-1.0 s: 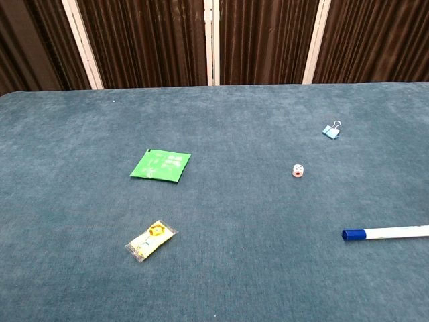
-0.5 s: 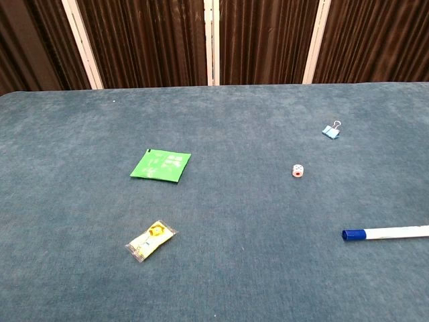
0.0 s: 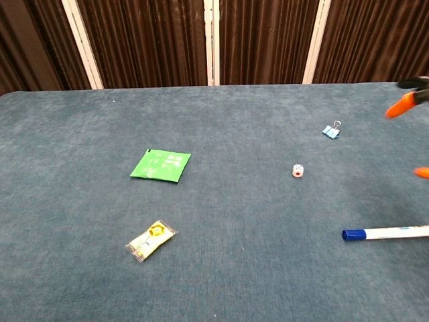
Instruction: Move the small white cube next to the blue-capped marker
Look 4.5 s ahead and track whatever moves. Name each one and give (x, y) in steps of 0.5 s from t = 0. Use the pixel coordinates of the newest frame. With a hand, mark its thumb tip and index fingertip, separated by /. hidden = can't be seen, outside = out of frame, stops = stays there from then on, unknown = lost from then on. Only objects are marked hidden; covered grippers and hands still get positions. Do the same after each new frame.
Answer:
small white die: (298, 170) (298, 170) (298, 170) (298, 170) (296, 168) (287, 158) (309, 124) (320, 171) (327, 239) (311, 235)
robot hand with orange fingertips: (416, 171)/(387, 115) (317, 174)/(302, 142) (296, 182)/(287, 156) (293, 177)/(290, 160) (293, 173)/(291, 160) (285, 162)/(281, 153) (306, 129)/(301, 120) (339, 119)/(322, 90) (385, 135)/(367, 99) outside

